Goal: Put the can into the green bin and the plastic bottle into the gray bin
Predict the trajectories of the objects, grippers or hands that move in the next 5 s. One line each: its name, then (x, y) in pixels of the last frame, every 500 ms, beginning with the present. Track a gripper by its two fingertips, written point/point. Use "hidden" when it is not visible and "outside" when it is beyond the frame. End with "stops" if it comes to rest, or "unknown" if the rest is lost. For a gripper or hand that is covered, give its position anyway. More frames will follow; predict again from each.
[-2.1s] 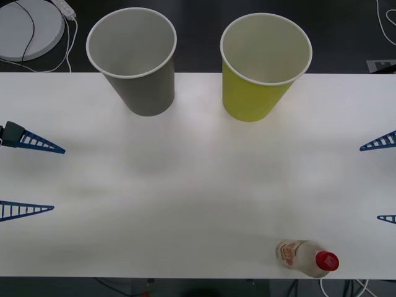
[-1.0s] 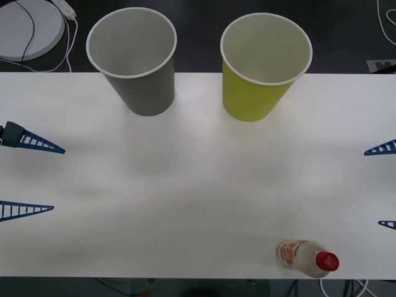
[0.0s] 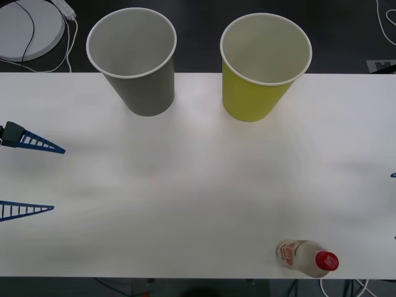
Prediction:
robot's right gripper: outside/(394, 180) (385, 244)/(384, 193) (366, 253)/(364, 204) (351, 270)/(346, 219) (337, 275)/(333, 224) (327, 275)/(323, 224) (319, 281)/(312, 228) (314, 289)/(305, 235) (304, 288)/(295, 234) (301, 291)/(291, 236) (297, 271)/(294, 256)

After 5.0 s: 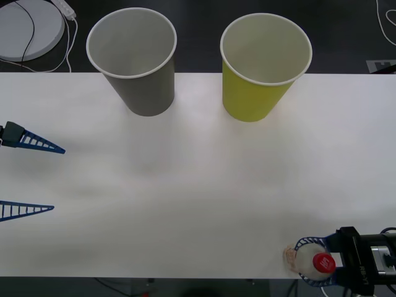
plastic bottle with red cap: (309, 261) (311, 259) (326, 252) (347, 242) (363, 226) (364, 204) (356, 181) (343, 161) (330, 142) (316, 116) (313, 78)
robot's right gripper: (297, 271)/(294, 256) (298, 268)/(296, 257) (311, 259)/(309, 247) (336, 252)/(333, 238) (351, 232)/(347, 219) (351, 207)/(348, 193) (334, 179)/(334, 167) (318, 160)/(320, 148) (303, 141)/(306, 130) (286, 116)/(290, 106) (282, 80)/(285, 72)

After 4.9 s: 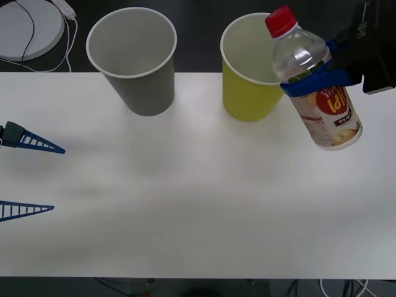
plastic bottle with red cap: (315, 82) (301, 48) (280, 24) (258, 15) (236, 6) (212, 0) (182, 0) (157, 0) (146, 9) (141, 26) (137, 42)
robot's right gripper: (283, 84)/(286, 76) (269, 50)/(273, 43) (248, 25)/(253, 19) (229, 8)/(234, 2) outside outside outside outside outside outside outside

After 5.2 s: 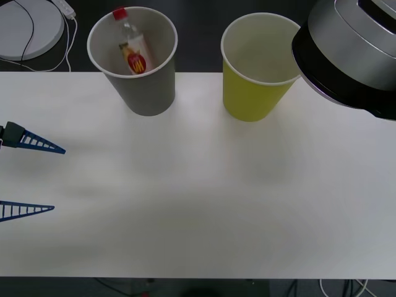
plastic bottle with red cap: (135, 49) (145, 61) (148, 70) (148, 76) (147, 82) stops
robot's right gripper: outside outside outside outside outside (189, 10)/outside (220, 44)/(238, 8) (248, 101)/(258, 53) (279, 151)/(278, 95) (311, 180)/(304, 123) (345, 202)/(329, 144)

